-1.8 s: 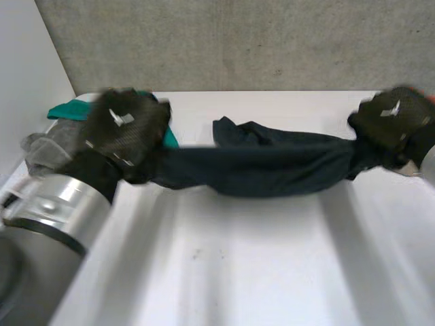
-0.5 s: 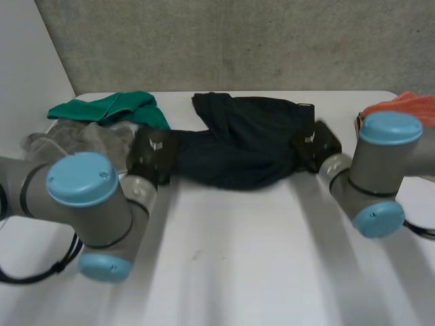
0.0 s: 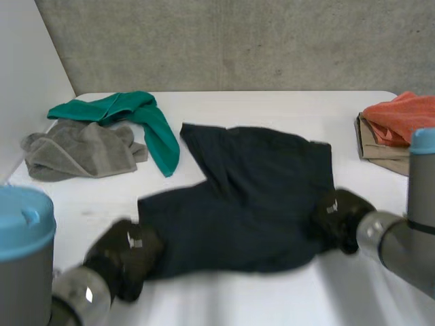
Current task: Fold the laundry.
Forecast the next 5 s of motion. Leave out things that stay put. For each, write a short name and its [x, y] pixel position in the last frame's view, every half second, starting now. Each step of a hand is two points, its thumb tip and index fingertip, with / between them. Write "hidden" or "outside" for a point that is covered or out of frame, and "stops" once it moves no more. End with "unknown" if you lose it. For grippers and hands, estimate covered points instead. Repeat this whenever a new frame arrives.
dark shorts: [241, 205] [245, 229] [245, 228] [247, 221] [249, 214] [251, 207] [253, 174] [255, 169] [267, 179] [276, 196] [258, 202]
left robot hand: [154, 261]/[162, 244] [200, 166]/[216, 130] [190, 187]/[197, 173] [188, 190]/[196, 175] [187, 194]/[195, 178] [185, 197]/[194, 180] [186, 123]/[195, 84] [186, 132]/[197, 81] [178, 147]/[189, 90] [181, 144]/[192, 71] [199, 141]/[211, 65]
right robot hand: [321, 234]/[313, 219] [331, 258]/[324, 242] [331, 257]/[323, 240] [331, 241]/[322, 225] [330, 226]/[321, 210] [330, 211]/[320, 194] [332, 142]/[322, 109] [328, 157]/[319, 125] [333, 167]/[325, 150] [313, 158]/[297, 134] [270, 191]/[241, 150]

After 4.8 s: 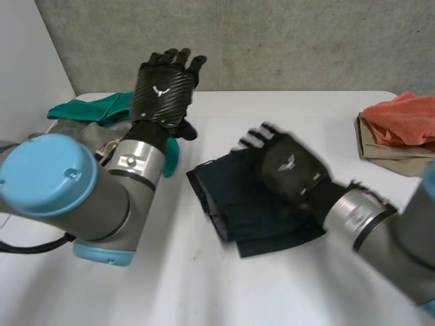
dark shorts: [257, 202] [261, 203] [264, 203] [265, 204] [263, 204] [285, 188] [343, 147] [400, 107] [414, 111] [415, 115] [415, 115]
left robot hand: [193, 136]/[203, 58] [208, 149]/[224, 74] [223, 162]/[244, 90] [244, 164]/[282, 88] [256, 180]/[297, 104] [253, 181]/[294, 103] [251, 176]/[292, 95] [248, 171]/[291, 88] [252, 178]/[296, 94] [240, 140]/[278, 39] [204, 123]/[232, 43]
right robot hand: [262, 187]/[235, 149] [281, 196]/[251, 152] [301, 206]/[267, 154] [306, 243]/[264, 183] [302, 247]/[262, 194] [298, 241]/[260, 188] outside outside outside outside outside

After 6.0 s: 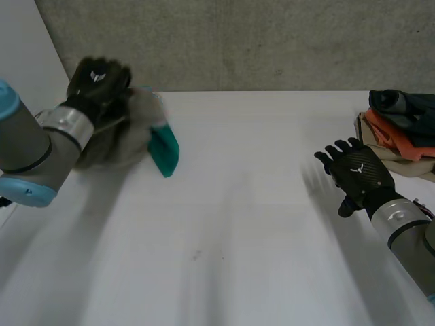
grey towel: [105, 130] [282, 201] [266, 216] [265, 216] [260, 214] [257, 213] [245, 190] [217, 177] [209, 156] [241, 159] [238, 165]
left robot hand: [122, 105]/[129, 88] [222, 175]/[234, 140] [202, 181]/[217, 128] [219, 190]/[238, 149] [199, 180]/[216, 146] [195, 175]/[209, 145] [182, 121]/[190, 105] [162, 90]/[172, 69] [140, 65]/[149, 44] [138, 108]/[145, 90] [138, 108]/[144, 91]
right robot hand: [343, 213]/[317, 155] [347, 214]/[323, 156] [342, 221]/[318, 161] [324, 229]/[303, 172] [329, 224]/[309, 168] [313, 237]/[289, 181] [317, 223]/[300, 168] [266, 220]/[256, 183] [276, 158]/[266, 129] [318, 130]/[302, 77] [334, 240]/[308, 188]

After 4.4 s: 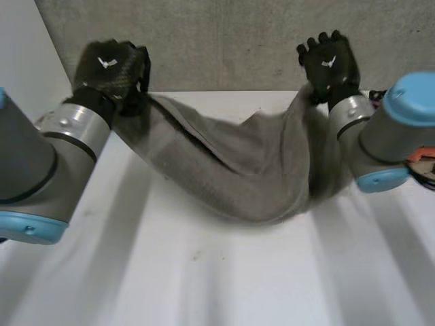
grey towel: [241, 158] [238, 165] [239, 165] [228, 136] [268, 204] [267, 205] [266, 207] [272, 207] [262, 196] [257, 184] [257, 166]
left robot hand: [138, 107]/[145, 90] [139, 109]/[144, 92] [137, 107]/[142, 90] [87, 70]/[90, 56] [132, 141]/[136, 130] [136, 176]/[149, 156] [141, 211]/[161, 181] [182, 201]/[196, 181] [155, 159]/[160, 145] [138, 173]/[142, 158] [125, 167]/[130, 155]
right robot hand: [313, 101]/[300, 49] [341, 249]/[311, 190] [309, 206]/[298, 182] [378, 117]/[364, 85] [355, 188]/[338, 158] [348, 224]/[327, 186] [340, 259]/[316, 215] [341, 262]/[317, 218] [320, 266]/[300, 215] [373, 188]/[357, 159] [401, 129]/[382, 113]

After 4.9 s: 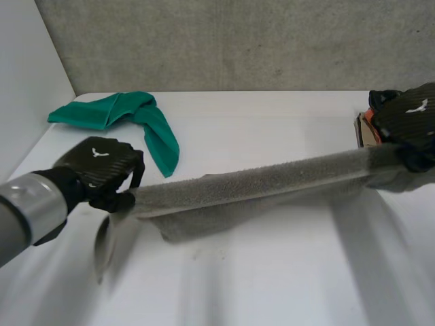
grey towel: [258, 192] [250, 63] [236, 103] [225, 167] [227, 162] [235, 178] [251, 202] [241, 24] [236, 157] [240, 203] [242, 191]
left robot hand: [130, 200]/[135, 186] [104, 35]/[113, 31] [112, 96]/[124, 75] [124, 190]/[136, 151] [111, 186]/[119, 162] [79, 200]/[88, 182] [129, 185]/[143, 162] [82, 22]/[88, 0] [96, 195]/[106, 178] [115, 213]/[127, 194] [136, 158]/[146, 136]
right robot hand: [401, 155]/[381, 136] [401, 26]/[389, 23] [370, 100]/[359, 88] [341, 200]/[329, 176] [349, 197]/[336, 174] [384, 214]/[368, 193] [374, 194]/[361, 178] [401, 19]/[394, 0] [370, 170]/[359, 153] [364, 206]/[350, 190] [360, 169]/[347, 147]

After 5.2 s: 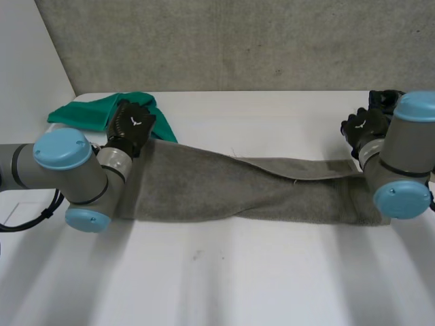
grey towel: [241, 187] [241, 187] [241, 185] [241, 188] [255, 191] [303, 201] [275, 203] [246, 206] [223, 212] stops
left robot hand: [143, 144]/[153, 121] [147, 143]/[156, 119] [146, 141]/[155, 117] [147, 146]/[158, 100] [140, 163]/[153, 98] [142, 162]/[155, 95] [157, 161]/[175, 92] [173, 161]/[194, 90] [165, 154]/[185, 80] [197, 216]/[209, 156] [186, 185]/[209, 122]
right robot hand: [355, 155]/[343, 129] [363, 167]/[346, 127] [362, 178]/[342, 136] [366, 172]/[353, 127] [382, 225]/[363, 182] outside outside [313, 228]/[300, 206] [204, 250]/[165, 206] [252, 213]/[235, 158] [275, 207]/[250, 150]

